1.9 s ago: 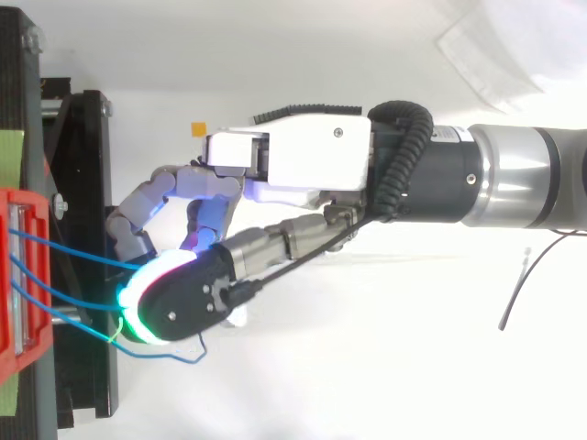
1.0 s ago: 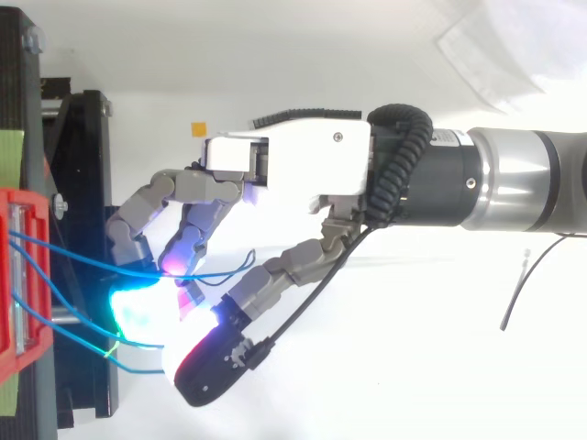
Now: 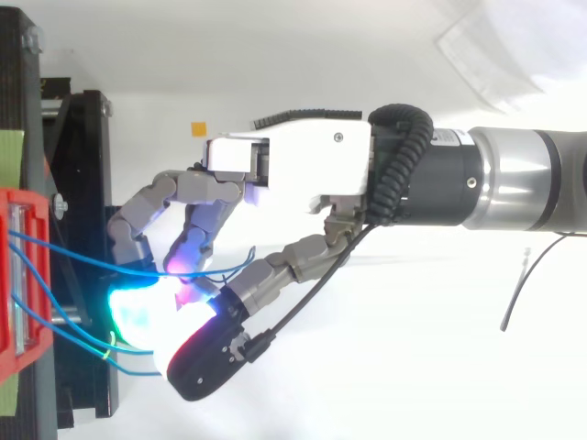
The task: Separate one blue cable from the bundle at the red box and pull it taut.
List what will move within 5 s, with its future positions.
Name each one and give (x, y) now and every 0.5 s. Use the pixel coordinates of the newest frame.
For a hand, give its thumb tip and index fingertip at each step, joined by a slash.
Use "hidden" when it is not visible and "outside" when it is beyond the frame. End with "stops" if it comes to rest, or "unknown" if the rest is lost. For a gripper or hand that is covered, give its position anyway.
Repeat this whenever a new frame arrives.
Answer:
blue cable: (147, 273) (165, 268) (156, 238) (156, 208) (157, 194) (161, 185) (166, 176) (171, 160) (179, 143) (179, 149) (179, 163)
five-fingered robot hand: (167, 379)/(147, 346) (195, 390)/(172, 345) (188, 367)/(172, 322) (174, 336)/(156, 292) (172, 306)/(155, 269) (167, 263)/(148, 250) (163, 225)/(142, 232) (162, 190)/(144, 210) (158, 158)/(149, 186) (157, 146)/(149, 191) (154, 175)/(150, 198)

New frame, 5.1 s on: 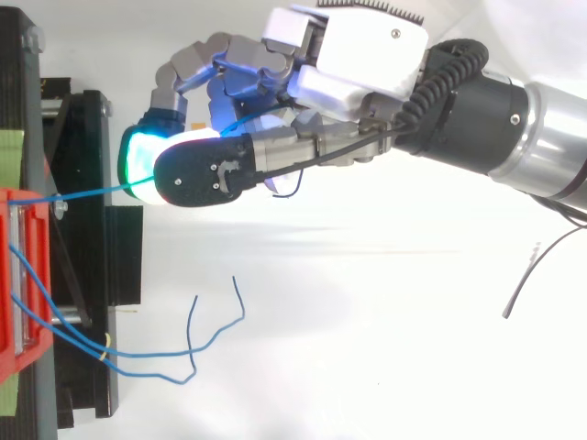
blue cable: (179, 166) (172, 195) (166, 223) (161, 230) (162, 215) (170, 193) (174, 172) (174, 149) (178, 164) (183, 188) (187, 212)
five-fingered robot hand: (153, 183)/(150, 200) (160, 230)/(153, 240) (166, 277)/(155, 279) (170, 293)/(158, 297) (170, 264)/(160, 284) (169, 210)/(158, 244) (164, 169)/(155, 207) (150, 149)/(144, 178) (148, 170)/(147, 192) (151, 201)/(153, 216) (153, 233)/(159, 240)

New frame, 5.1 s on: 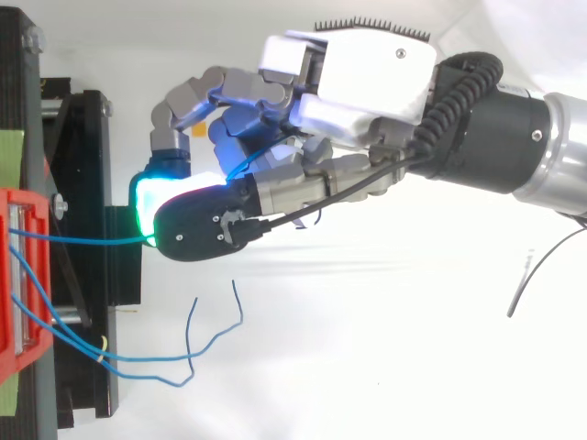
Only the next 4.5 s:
blue cable: (188, 217) (193, 232) (194, 238) (193, 242) (194, 250) (194, 264) (194, 278) stops
five-fingered robot hand: (153, 239)/(160, 245) (154, 262)/(162, 264) (154, 269)/(162, 272) (153, 269)/(160, 277) (161, 271)/(167, 284) (172, 281)/(176, 294) (179, 293)/(182, 304) stops

